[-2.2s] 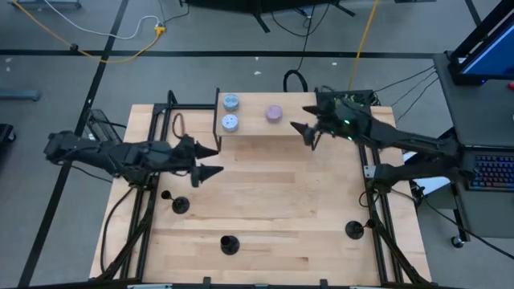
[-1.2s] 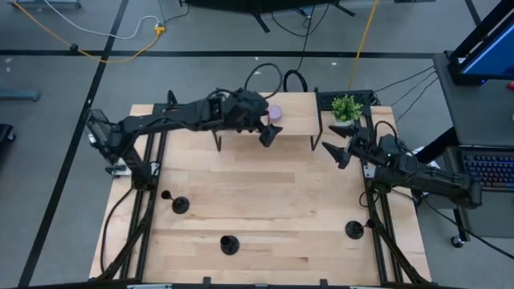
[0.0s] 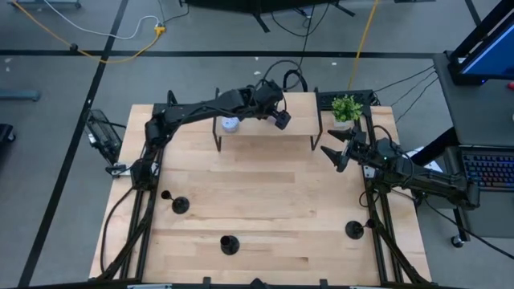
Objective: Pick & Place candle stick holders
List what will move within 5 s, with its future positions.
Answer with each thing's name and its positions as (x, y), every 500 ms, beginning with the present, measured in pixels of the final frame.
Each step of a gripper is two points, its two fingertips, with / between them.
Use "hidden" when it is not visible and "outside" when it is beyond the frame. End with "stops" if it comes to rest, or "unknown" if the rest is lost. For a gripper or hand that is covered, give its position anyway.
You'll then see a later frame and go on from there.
robot's left gripper: (269, 103)/(285, 114) (268, 104)/(283, 115) (268, 107)/(283, 118) (263, 108)/(278, 119) (263, 108)/(278, 118) (265, 107)/(280, 117) (267, 108)/(279, 116) (261, 112)/(273, 118) (257, 113)/(271, 120) (253, 112)/(268, 120) (251, 112)/(263, 119)

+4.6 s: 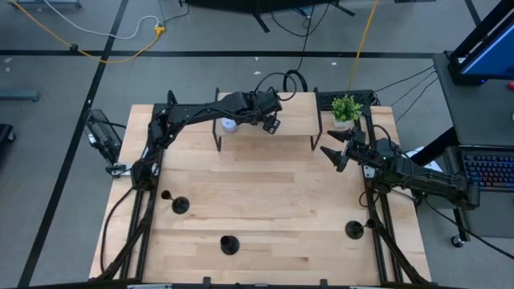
robot's left gripper: (252, 111)/(267, 120) (250, 111)/(263, 119) (265, 98)/(277, 105) (279, 98)/(290, 105) (279, 107)/(289, 114) (279, 111)/(288, 118) (274, 112)/(283, 119) (276, 109)/(286, 115) (278, 95)/(289, 101) (270, 95)/(280, 101) (261, 101)/(271, 108)

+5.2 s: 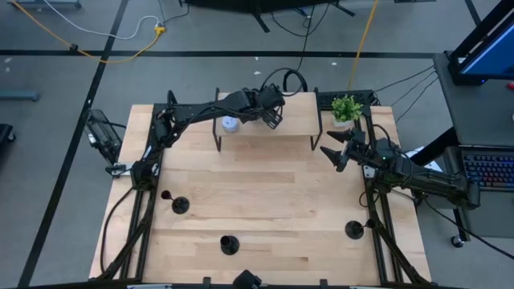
purple round candle: hidden (255, 118) hidden hidden hidden hidden hidden hidden (247, 110) stops
robot's left gripper: (259, 102)/(268, 110) (258, 97)/(268, 105) (278, 120)/(286, 129) (269, 118)/(277, 127) (263, 117)/(271, 125) (254, 114)/(262, 123) (257, 110)/(266, 119) (237, 122)/(245, 133) (215, 164)/(222, 176) (207, 181)/(215, 193) (179, 180)/(188, 190)

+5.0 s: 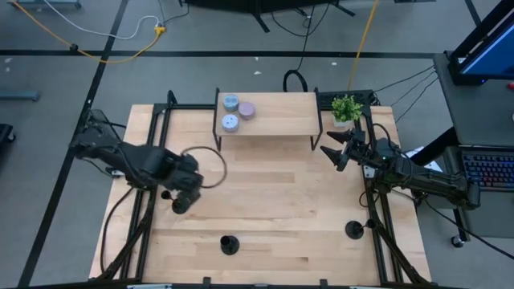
robot's left gripper: (179, 180)/(188, 190) (161, 181)/(171, 189) (158, 180)/(167, 188) (157, 182)/(165, 191) (159, 182)/(166, 192) (158, 185)/(165, 194) (159, 181)/(168, 191) (158, 185)/(166, 194) (158, 185)/(165, 194) (155, 190)/(160, 197) (172, 194)/(172, 194)

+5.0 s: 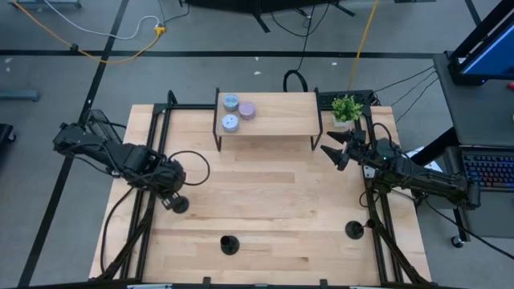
black candlestick holder: (176, 202) (210, 182) (244, 169) (278, 165) (283, 165) (288, 165) (291, 167) (291, 170) (291, 177) stops
robot's left gripper: (172, 194)/(172, 194) (194, 174)/(194, 174) (231, 162)/(231, 162) (264, 156)/(264, 156) (272, 155)/(273, 155) (276, 150)/(277, 150) (275, 156)/(275, 156) (277, 160)/(277, 160) (279, 167)/(279, 167) stops
robot's right gripper: (321, 145)/(326, 133) (329, 146)/(327, 130) (326, 151)/(318, 134) (300, 167)/(294, 146) (288, 173)/(283, 153) (283, 175)/(278, 155) (283, 174)/(278, 154) (281, 170)/(278, 153) (281, 173)/(280, 161) stops

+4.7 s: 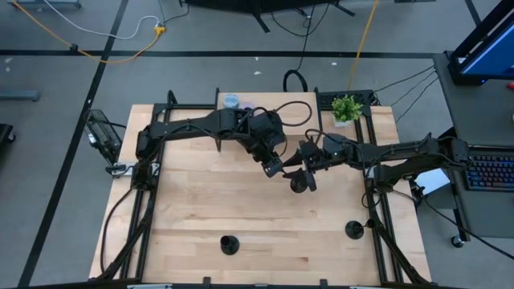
black candlestick holder: (291, 177) (291, 177) (292, 177) (292, 178) (292, 176) (291, 165) (302, 114) (304, 93) (303, 90) stops
robot's left gripper: (279, 167)/(279, 167) (279, 166)/(279, 166) (281, 169)/(281, 169) (280, 169)/(281, 169) (278, 163)/(281, 169) (268, 136)/(273, 145) (249, 120)/(256, 130) stops
robot's right gripper: (282, 174)/(281, 165) (282, 173)/(281, 164) (282, 172)/(281, 168) (282, 171)/(282, 171) (283, 168)/(283, 168) (283, 159)/(283, 158) (303, 100)/(303, 100) (306, 81)/(306, 81) (303, 77)/(303, 76) stops

